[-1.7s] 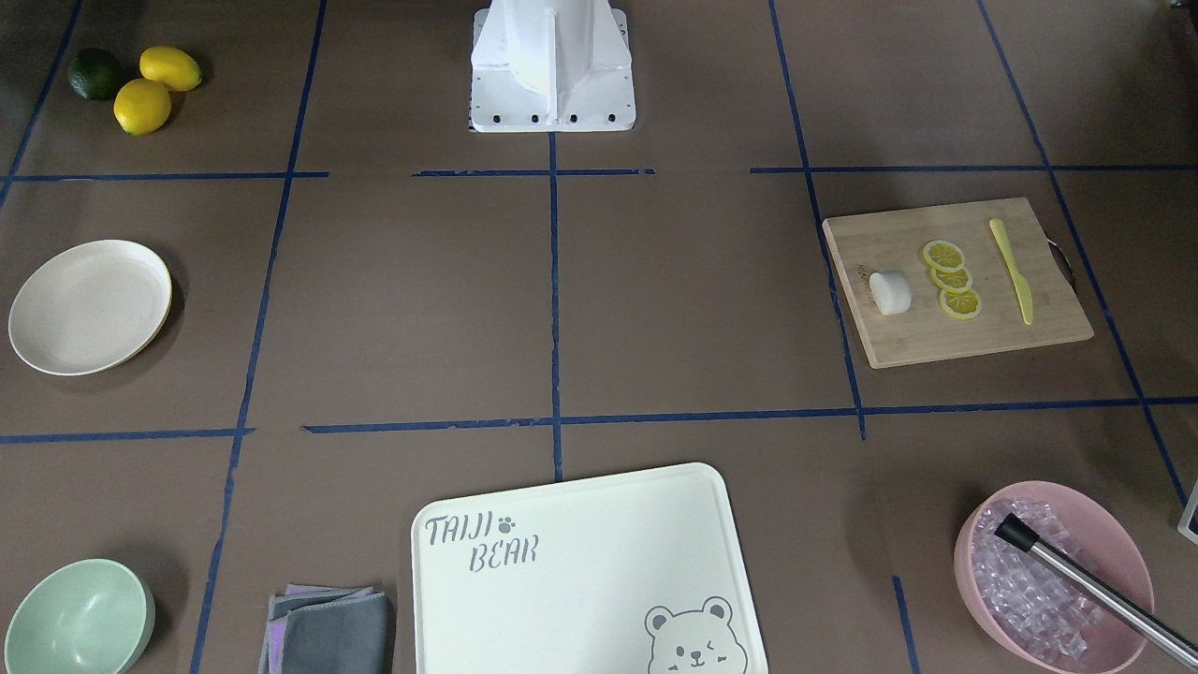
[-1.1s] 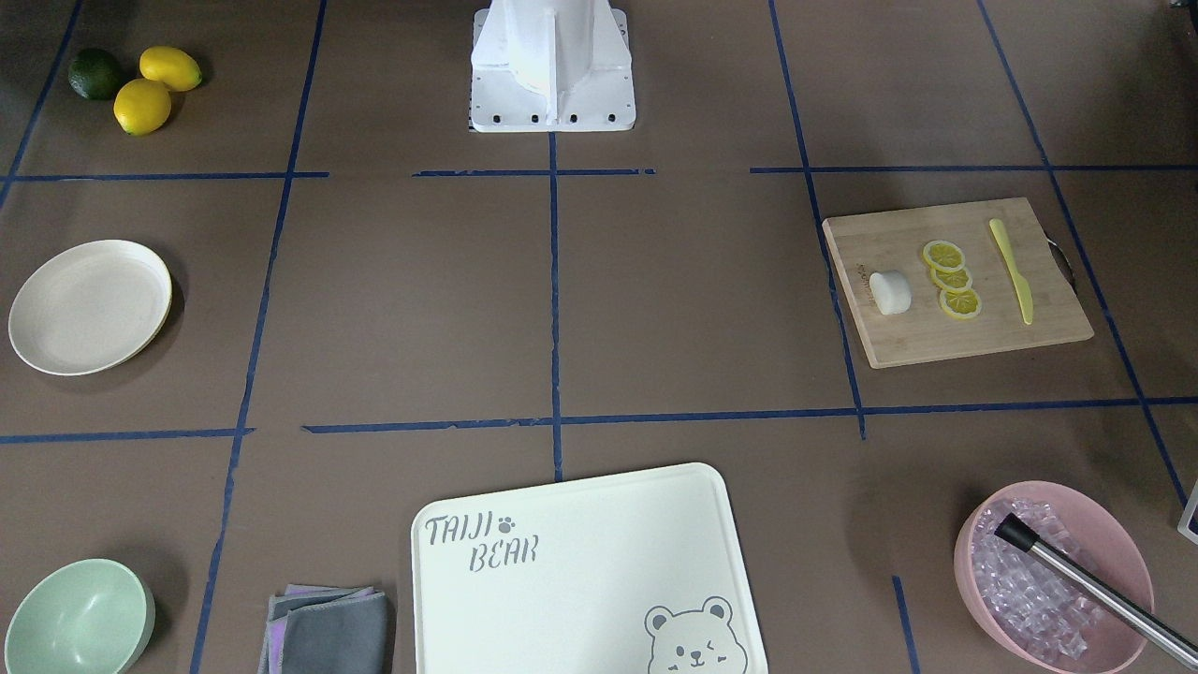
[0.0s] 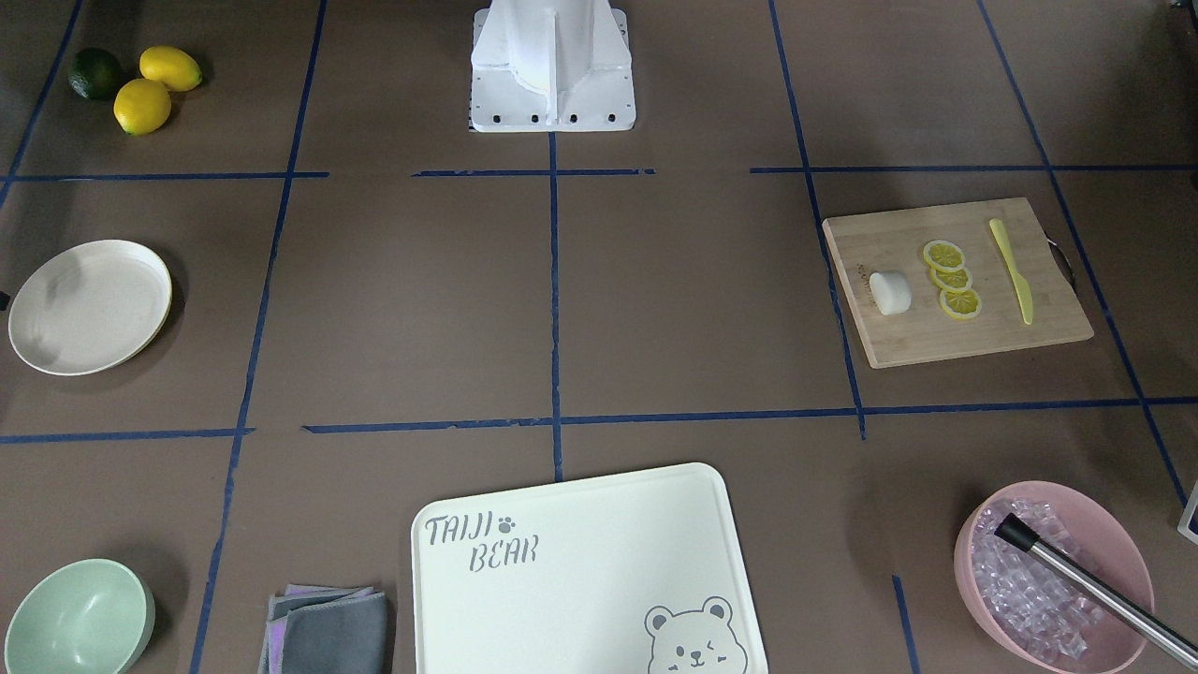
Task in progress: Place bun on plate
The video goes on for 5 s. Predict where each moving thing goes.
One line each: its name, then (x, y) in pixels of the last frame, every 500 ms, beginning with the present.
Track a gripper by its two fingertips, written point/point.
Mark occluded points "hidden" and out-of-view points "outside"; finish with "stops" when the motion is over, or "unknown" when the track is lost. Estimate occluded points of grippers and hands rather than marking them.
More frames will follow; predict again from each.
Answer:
round white plate: (90, 307) (90, 307) (116, 311) (146, 315) (192, 318) (400, 315) (528, 314) (551, 318) (563, 320) stops
robot's left gripper: outside outside outside outside outside outside outside outside outside/(1170, 152) (1085, 159)/(1017, 148) (962, 215)/(897, 215)
robot's right gripper: (25, 291)/outside (64, 293)/(3, 296) (70, 295)/(21, 297) (62, 297)/(56, 297) (127, 296)/(124, 296) (339, 292)/(336, 292) (491, 294)/(488, 294) (504, 295)/(501, 295) (473, 298)/(438, 290) (299, 294)/(246, 280) (147, 293)/(85, 285)

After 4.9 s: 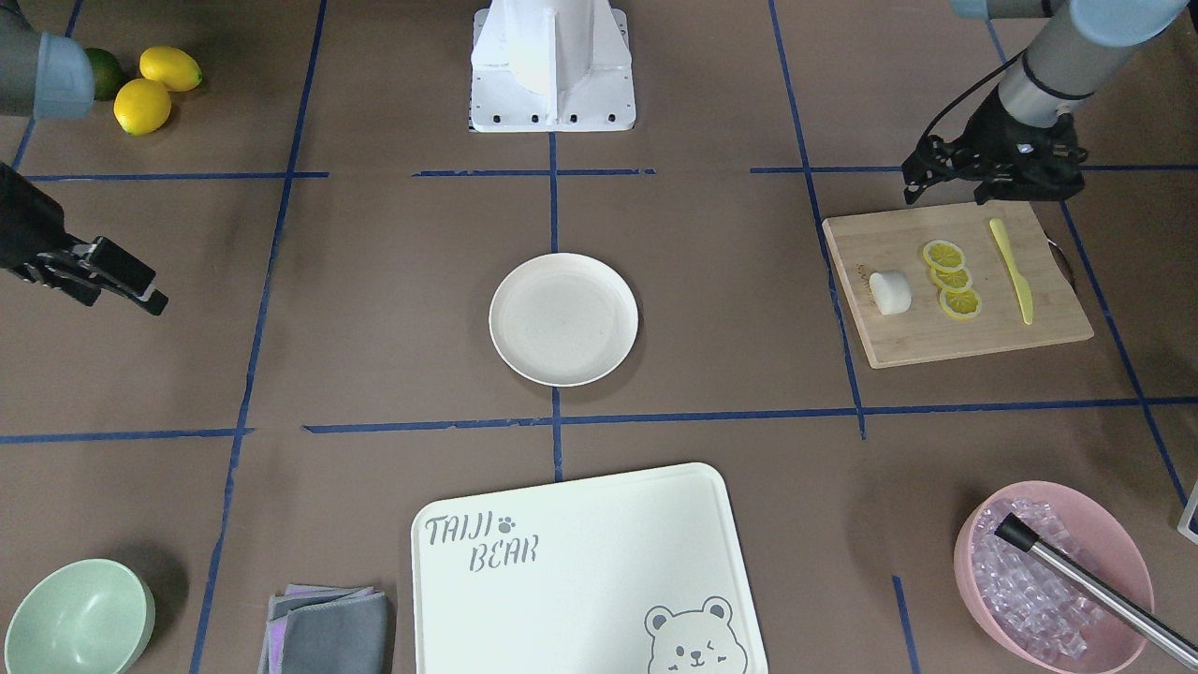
small white bun: (891, 292) (891, 292) (891, 292) (891, 292) (891, 292) (862, 292) (751, 290) (639, 289) (588, 298) (556, 312) (542, 319)
robot's left gripper: (986, 196)/(919, 195) (935, 265)/(872, 267) (931, 286)/(869, 288) (926, 287)/(866, 290) (919, 287)/(865, 290) (892, 289)/(875, 290) (824, 282)/(812, 282) (654, 274)/(641, 275) (556, 302)/(542, 303) (548, 309)/(532, 310) (560, 312)/(534, 314)
robot's right gripper: (179, 295)/(120, 286) (68, 280)/(1, 277) (53, 275)/outside stops

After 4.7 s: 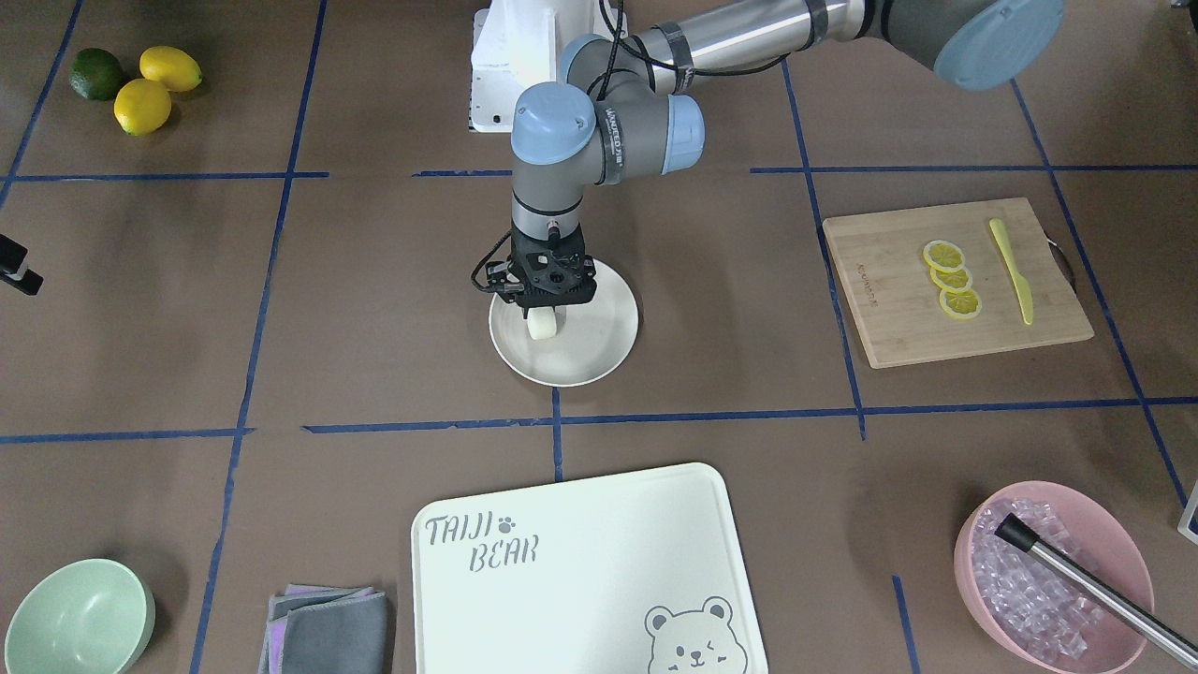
robot's left gripper: (553, 311)/(533, 312) (567, 311)/(531, 314) (588, 296)/(526, 303) (684, 255)/(619, 255) (900, 247)/(832, 235) (1151, 268)/(1075, 245) outside outside outside outside outside
robot's right gripper: (51, 272)/outside (51, 272)/outside (51, 271)/outside (11, 263)/outside outside outside outside outside outside outside outside

